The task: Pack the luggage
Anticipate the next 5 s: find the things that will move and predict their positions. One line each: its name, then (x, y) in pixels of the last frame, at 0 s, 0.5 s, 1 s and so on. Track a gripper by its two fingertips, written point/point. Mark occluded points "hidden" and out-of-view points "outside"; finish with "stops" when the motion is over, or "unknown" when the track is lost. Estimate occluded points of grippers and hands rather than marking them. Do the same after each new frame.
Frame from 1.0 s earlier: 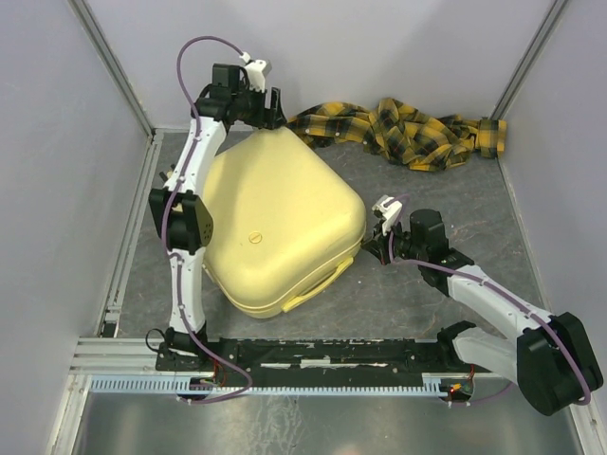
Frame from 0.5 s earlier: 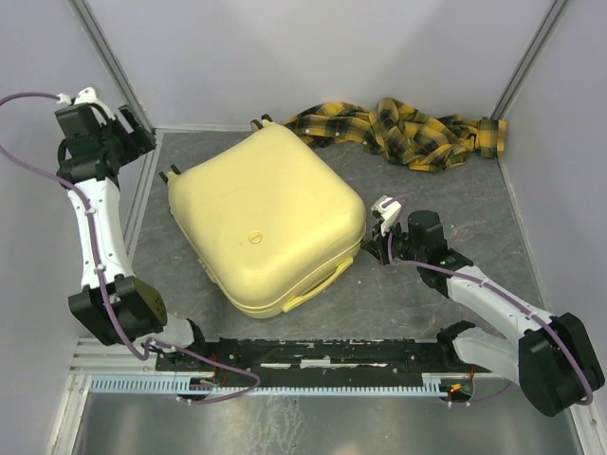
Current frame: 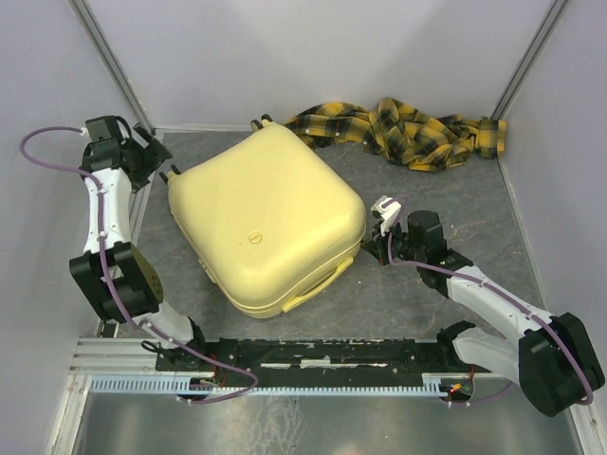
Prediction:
yellow hard-shell suitcase: (267, 219) (267, 219) (270, 214) (273, 209) (271, 203) (271, 203) (271, 203) (271, 203) (271, 203) (273, 205) (275, 208)
robot's left gripper: (150, 178)/(170, 155) (176, 181)/(191, 164) (174, 181)/(192, 166) (171, 174)/(191, 163) (154, 132)/(182, 129) (236, 141)/(258, 155) (325, 238)/(337, 263) (342, 259)/(357, 288) (327, 260)/(341, 284) (327, 272)/(327, 273) (303, 292)/(303, 293)
robot's right gripper: (361, 245)/(361, 245) (361, 244)/(361, 244) (364, 242)/(364, 242) (375, 221)/(375, 221) (368, 217)/(368, 217) (368, 218)/(368, 218) (367, 218)/(367, 218) (367, 218)/(367, 218) (368, 218)/(368, 218) (369, 220)/(369, 220) (371, 240)/(371, 240)

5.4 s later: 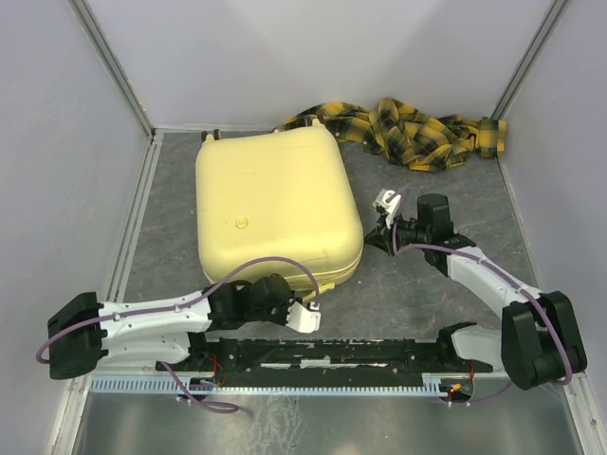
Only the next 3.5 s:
yellow hard-shell suitcase: (277, 210) (275, 210) (277, 210) (277, 210) (277, 210) (280, 210) (311, 209) (327, 211)
robot's left gripper: (288, 302)/(288, 303) (285, 291)/(277, 316) (308, 253)/(302, 290) (269, 183)/(287, 219) (188, 169)/(218, 173) (175, 186)/(196, 179) (227, 204)/(243, 206) (225, 203)/(247, 204)
robot's right gripper: (365, 237)/(365, 237) (367, 233)/(371, 225) (373, 227)/(388, 210) (373, 205)/(394, 186) (370, 204)/(391, 187) (369, 198)/(391, 182) (391, 213)/(415, 199) (406, 209)/(431, 196)

